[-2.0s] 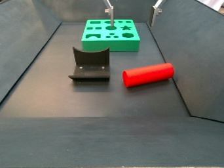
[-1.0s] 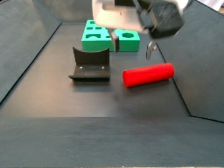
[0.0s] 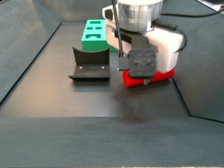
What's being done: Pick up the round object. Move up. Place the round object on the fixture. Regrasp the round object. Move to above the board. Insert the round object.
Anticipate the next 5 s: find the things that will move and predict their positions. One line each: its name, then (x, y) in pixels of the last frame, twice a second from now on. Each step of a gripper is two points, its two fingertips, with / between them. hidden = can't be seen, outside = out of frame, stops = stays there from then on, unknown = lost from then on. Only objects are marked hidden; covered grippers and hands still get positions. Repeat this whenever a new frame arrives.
red cylinder: (148, 75) (148, 75) (148, 75) (148, 74) (145, 74) (145, 65) (146, 54) (150, 38) (145, 24) (126, 15) (107, 5)
gripper: (124, 69)/(144, 81) (125, 72)/(142, 86) (128, 77)/(138, 86) (128, 79)/(135, 85) (127, 78)/(134, 85) (127, 70)/(135, 77) (128, 59)/(136, 66) (129, 45)/(139, 51) (128, 25)/(139, 31) (110, 14)/(121, 18) (98, 13)/(111, 15)

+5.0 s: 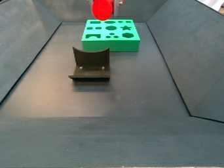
red cylinder: (107, 5) (101, 7) (94, 9) (90, 13) (93, 28) (93, 38) (92, 44) (91, 51) stops
gripper: (98, 13)/(111, 15) (89, 16)/(103, 16) (82, 22)/(97, 22) (82, 22)/(97, 21) (85, 43)/(98, 42) (86, 62)/(97, 62) (85, 67)/(96, 67) (76, 59)/(102, 58) (72, 41)/(101, 40) (69, 16)/(99, 14) outside

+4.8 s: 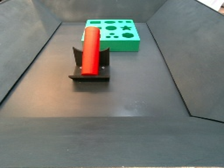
red cylinder: (91, 51) (91, 51) (91, 51) (91, 51) (91, 51) (91, 51) (91, 51) (91, 51) (91, 50) (96, 35) (101, 16)
gripper: outside outside outside outside outside outside (76, 14)/(104, 11) (78, 35)/(104, 33) (86, 44)/(97, 43) (91, 29)/(103, 28) (95, 10)/(107, 9)

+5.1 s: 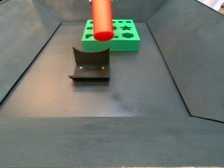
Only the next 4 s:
red cylinder: (102, 13) hidden hidden hidden hidden (118, 1) (113, 4) (111, 10) (112, 15)
gripper: (95, 5)/(108, 4) outside outside outside outside outside outside outside (107, 4)/(116, 4)

